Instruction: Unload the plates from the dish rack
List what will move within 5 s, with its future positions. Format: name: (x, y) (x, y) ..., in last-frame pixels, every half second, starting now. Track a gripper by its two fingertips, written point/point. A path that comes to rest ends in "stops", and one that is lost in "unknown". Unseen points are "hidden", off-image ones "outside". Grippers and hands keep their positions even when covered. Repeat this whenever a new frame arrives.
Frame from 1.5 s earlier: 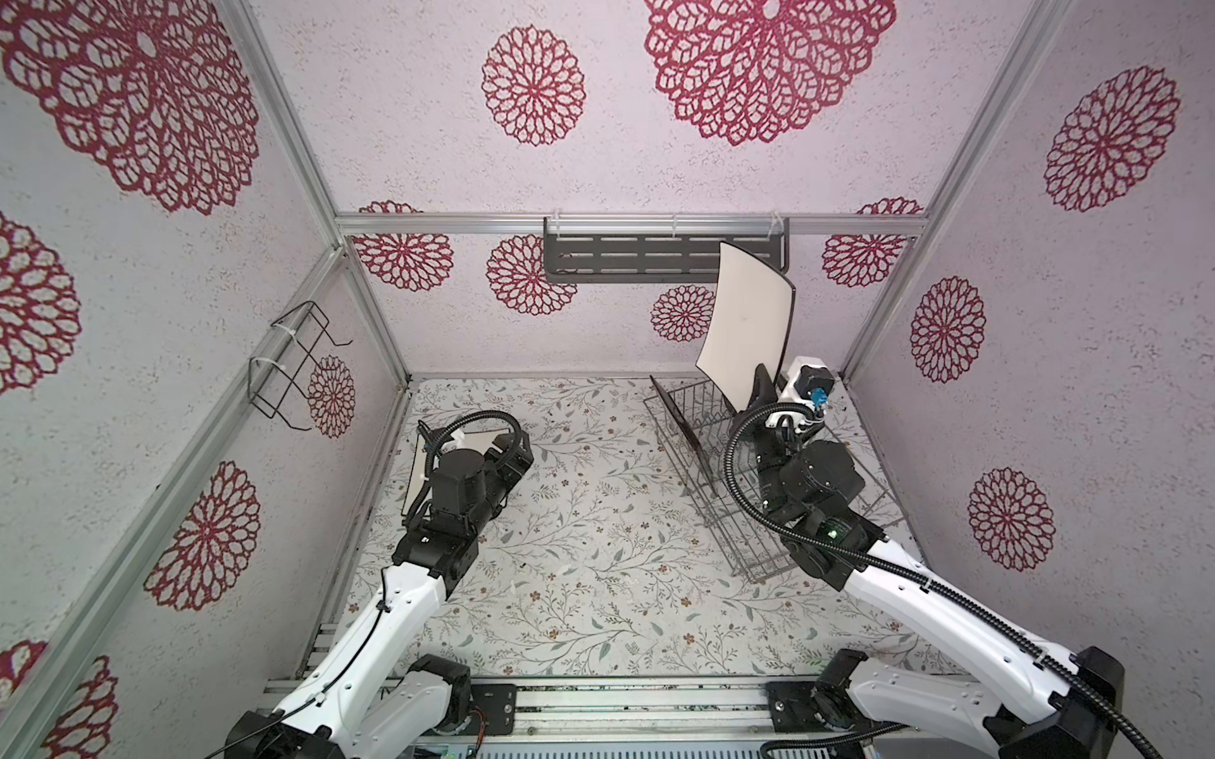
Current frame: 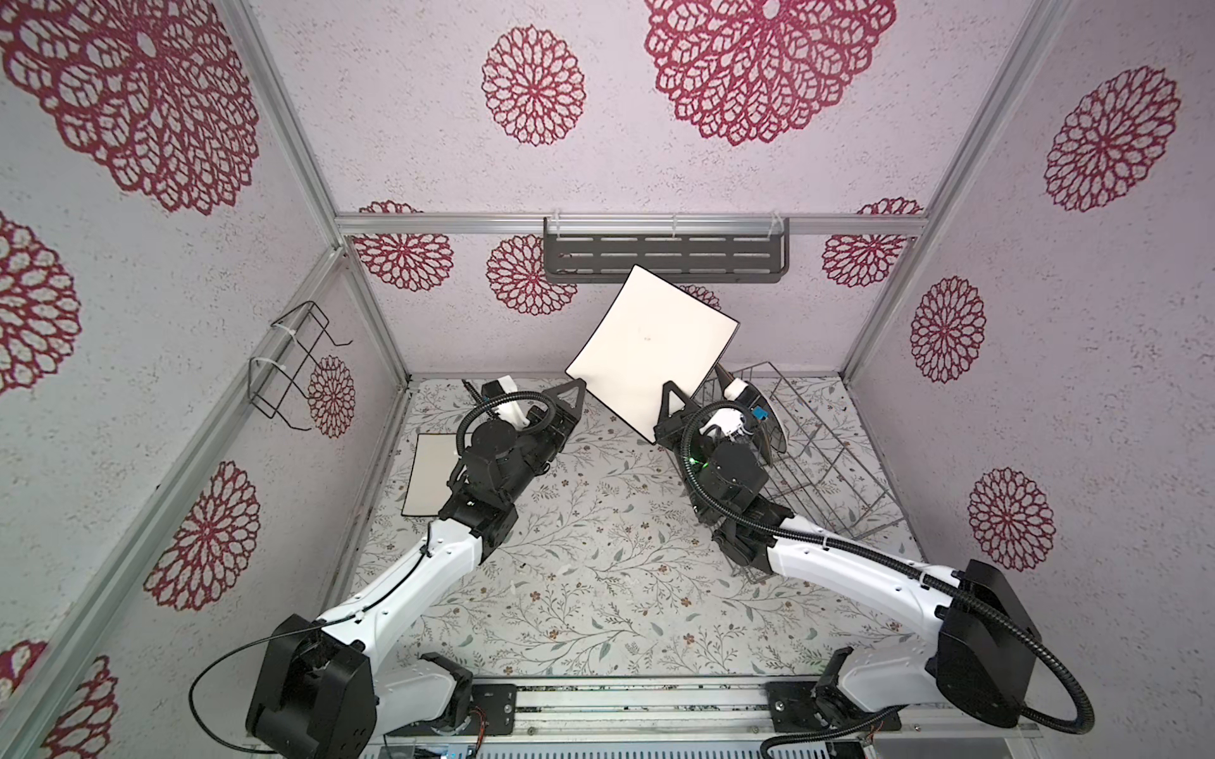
plain white square plate: (651, 353) (642, 355) (634, 356) (629, 357) (626, 364) (609, 373) (570, 386) (534, 394) (500, 410) (475, 440) (458, 458)
robot's left gripper: (572, 407)/(584, 383) (591, 403)/(600, 381) (598, 392)/(603, 375) (600, 382)/(601, 378) (597, 389)/(597, 384) (577, 396)/(578, 391) (543, 409)/(544, 404) (511, 424)/(511, 419) (478, 442)/(478, 436) (459, 467)/(459, 461) (438, 488)/(437, 482)
robot's right gripper: (669, 382)/(673, 386) (669, 378)/(673, 382) (652, 384)/(655, 387) (651, 383)/(652, 386) (647, 385)/(651, 397) (655, 385)/(659, 402) (657, 380)/(660, 397) (649, 382)/(652, 398) (614, 386)/(628, 401) (585, 405)/(610, 413) (572, 428)/(604, 429)

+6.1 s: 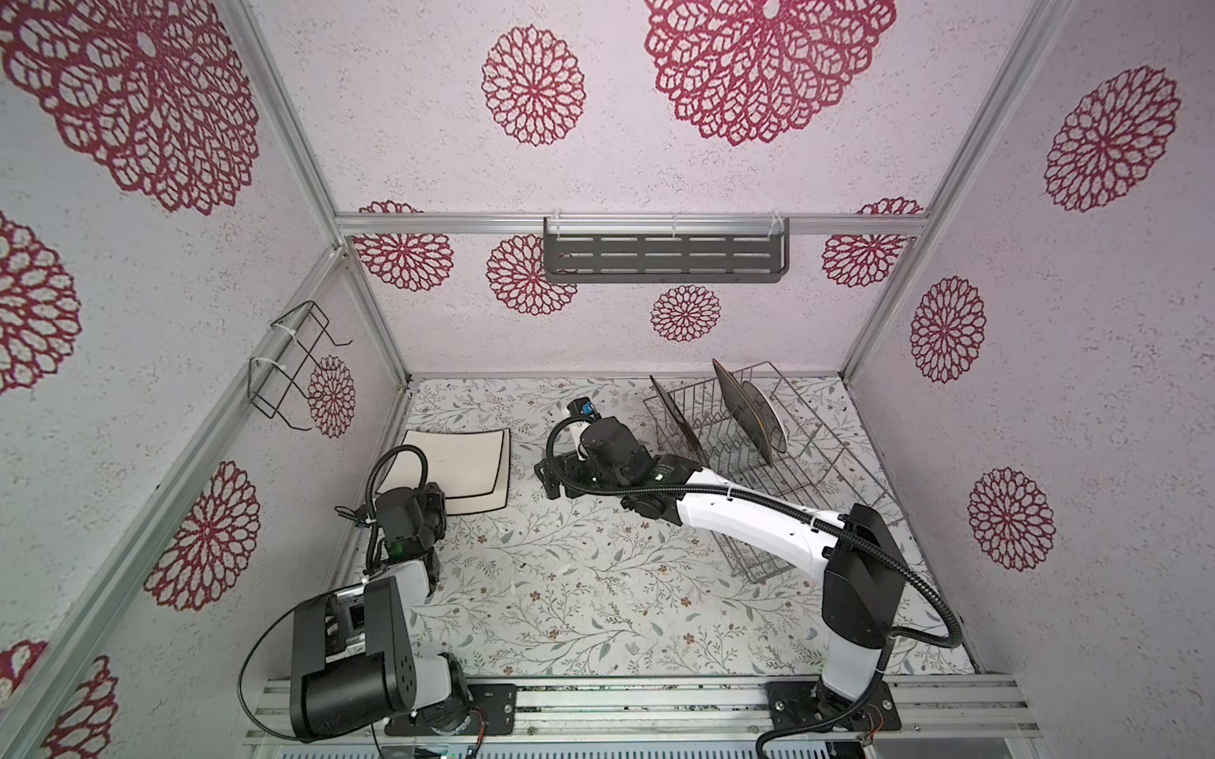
robot's left gripper: (434, 490)/(433, 484) (436, 488)/(435, 482) (438, 492)/(437, 486) (437, 490)/(436, 477) (437, 499)/(436, 471) (438, 513)/(441, 475) (437, 519)/(443, 476) (435, 518)/(445, 472) (437, 524)/(448, 478) (440, 529)/(455, 485) (450, 519)/(467, 476)

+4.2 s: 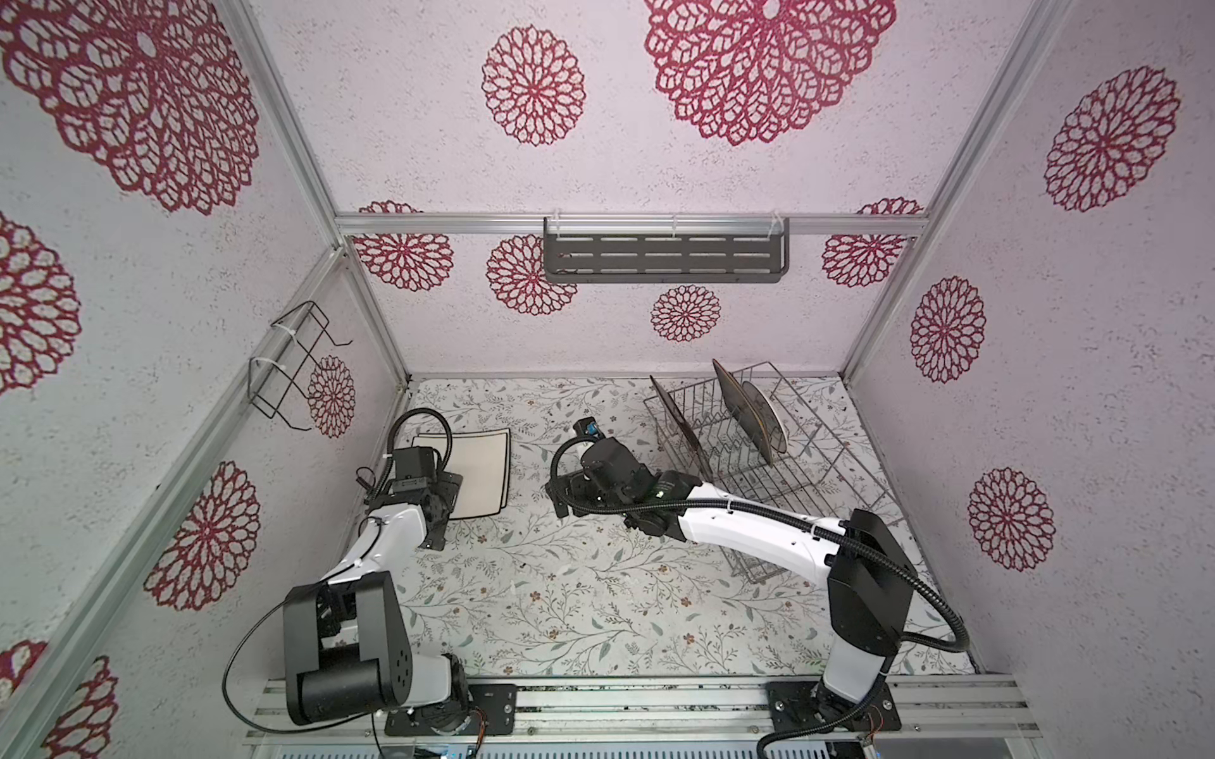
robot's left gripper: (437, 532)/(450, 486) (446, 527)/(462, 483) (451, 516)/(468, 473) (436, 515)/(458, 472) (386, 477)/(425, 444) (389, 473)/(433, 452) (389, 482)/(434, 468) (396, 484)/(439, 468) (404, 483)/(445, 466) (406, 482)/(447, 464) (370, 468)/(418, 454)

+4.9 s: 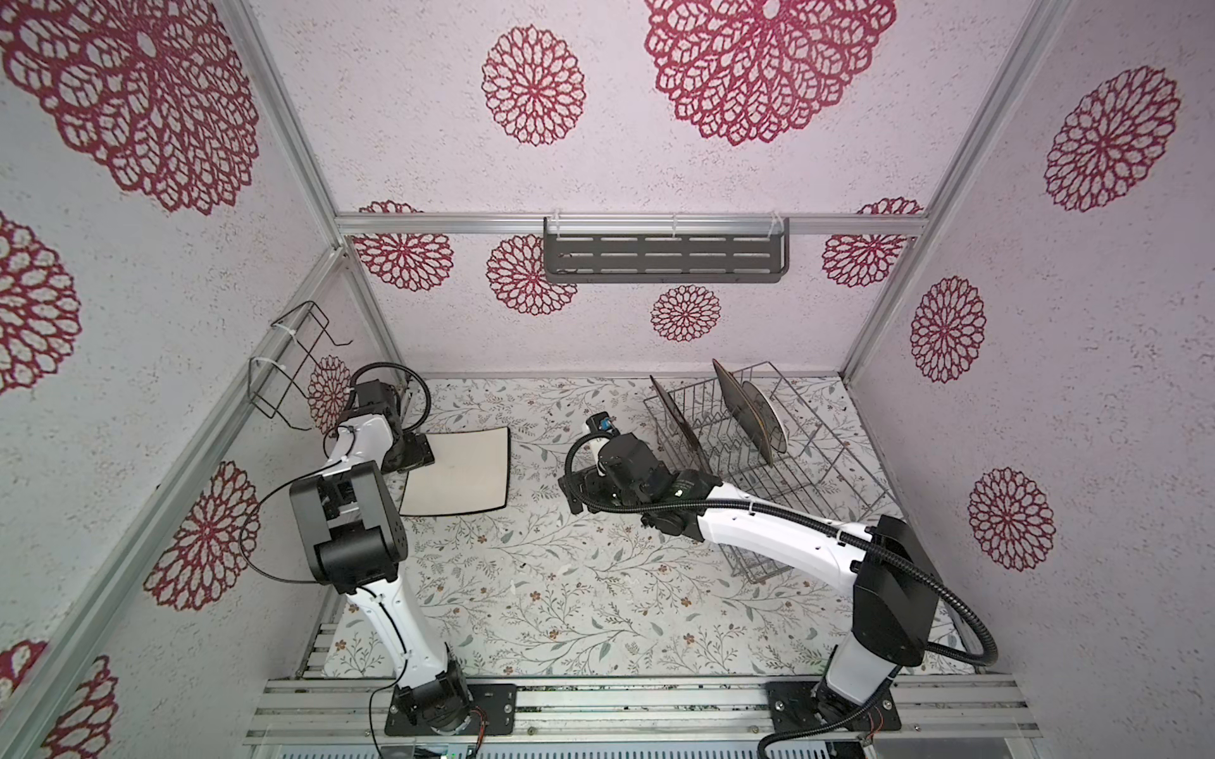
robot's left gripper: (376, 479)/(423, 462) (380, 444)/(432, 431) (449, 443)/(503, 427) (488, 463)/(536, 442) (499, 465)/(545, 444) (500, 464)/(546, 443) (499, 467)/(546, 446) (497, 468)/(544, 446) (498, 467)/(544, 446) stops
robot's right gripper: (561, 482)/(607, 465) (598, 465)/(647, 449) (640, 428)/(693, 410) (659, 421)/(699, 402) (672, 423)/(698, 409) (674, 426)/(692, 416) (677, 425)/(688, 418) (684, 422)/(692, 417) stops

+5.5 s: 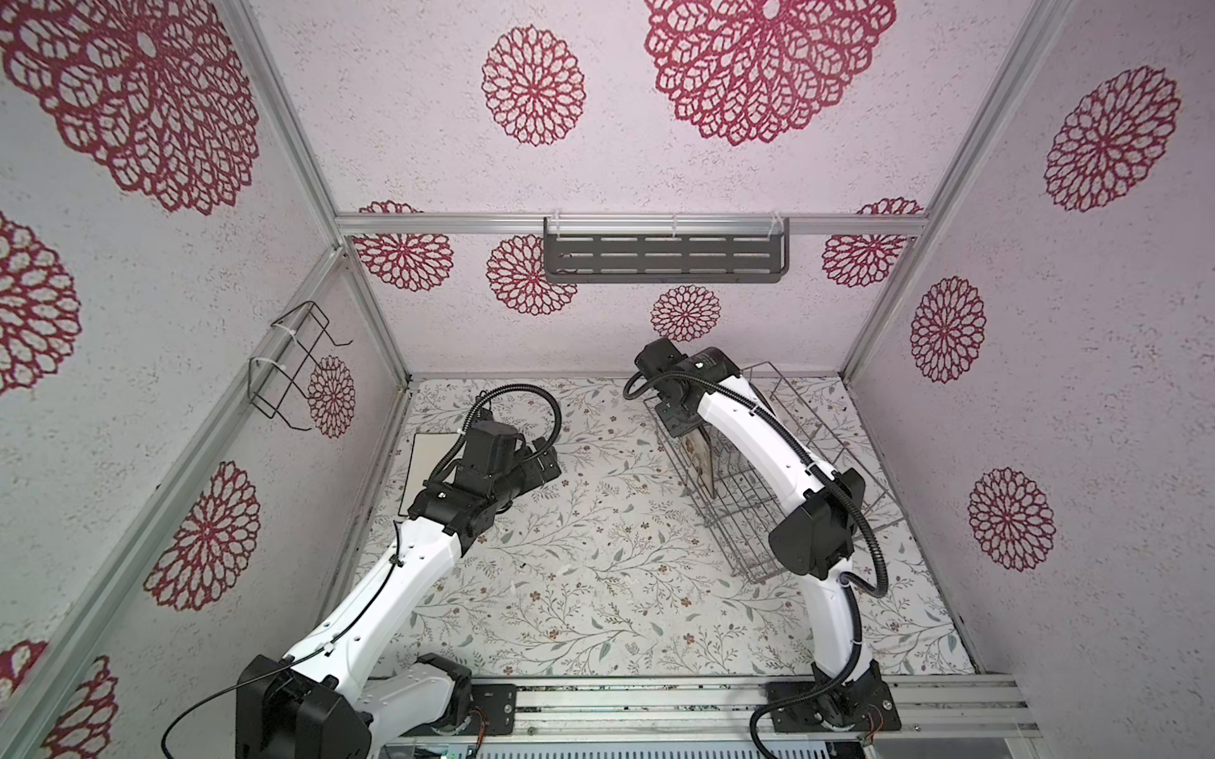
flower-patterned square plate: (695, 436) (703, 432) (713, 418) (703, 399) (706, 402) (701, 400) (685, 395) (668, 400) stops
robot's left gripper: (510, 473)/(555, 452) (504, 472)/(550, 450) (503, 470)/(548, 446) (503, 463)/(544, 435) (513, 454)/(548, 423) (526, 463)/(548, 427) (550, 451)/(563, 417) (591, 443)/(605, 415) (620, 433)/(630, 415) (632, 429)/(637, 419) (635, 419)/(636, 416)
robot's right gripper: (692, 417)/(698, 413) (699, 407)/(706, 404) (712, 395)/(719, 391) (724, 407)/(732, 405) (726, 418)/(733, 419) (723, 415)/(728, 418) (706, 413)/(709, 417) (690, 421)/(693, 424) stops

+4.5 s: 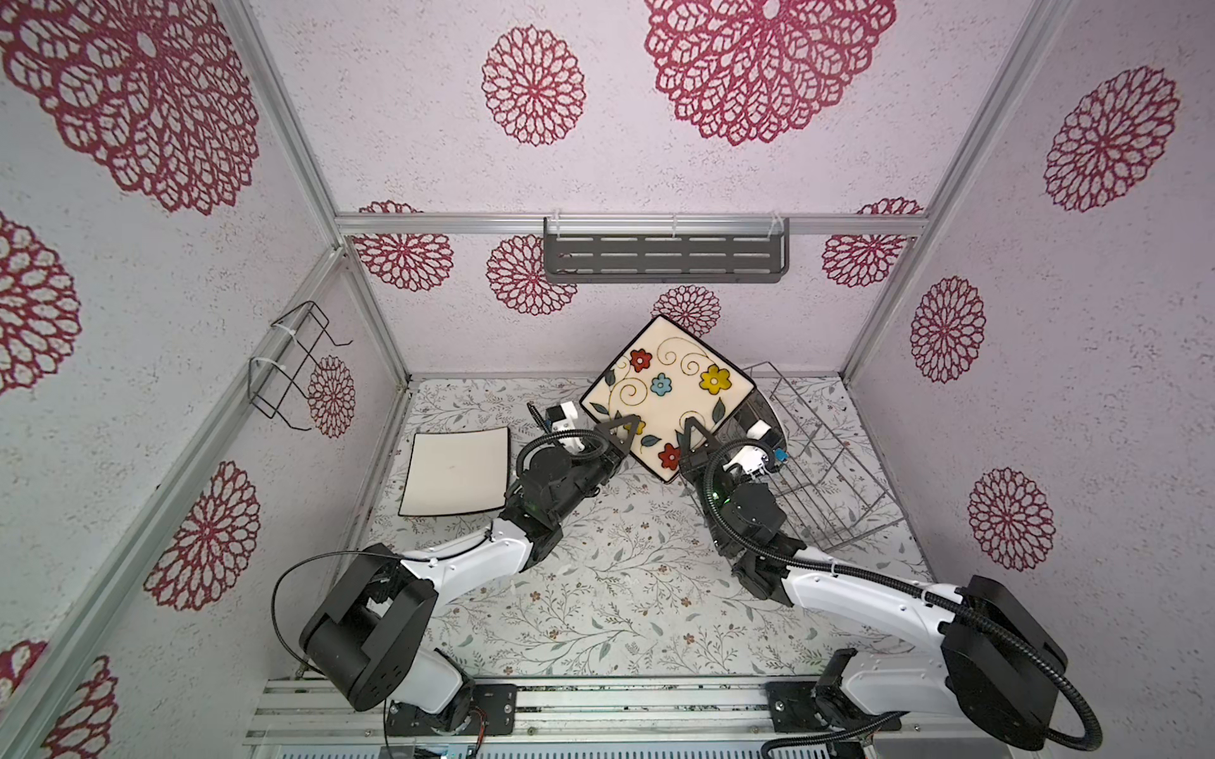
flower-patterned square plate: (666, 398) (666, 401) (665, 404) (649, 404) (591, 411) (539, 421) (486, 438) (463, 452) (440, 462) (431, 469) (429, 459)
robot's left gripper: (632, 429)/(637, 419) (635, 419)/(636, 416) (635, 422)/(636, 419) (615, 424)/(616, 421) (566, 437)/(568, 433) (516, 447)/(518, 443) (471, 468)/(472, 463) (453, 483)/(453, 478) (430, 492)/(430, 486) (420, 498)/(419, 493) (420, 489)/(420, 485)
robot's right gripper: (690, 419)/(692, 422) (689, 417)/(691, 420) (693, 412)/(705, 428) (714, 406)/(724, 427) (727, 404)/(736, 425) (707, 400)/(724, 420) (670, 406)/(696, 425) (639, 416)/(671, 432) (613, 423)/(650, 436) (587, 429)/(623, 440) (566, 436)/(602, 445)

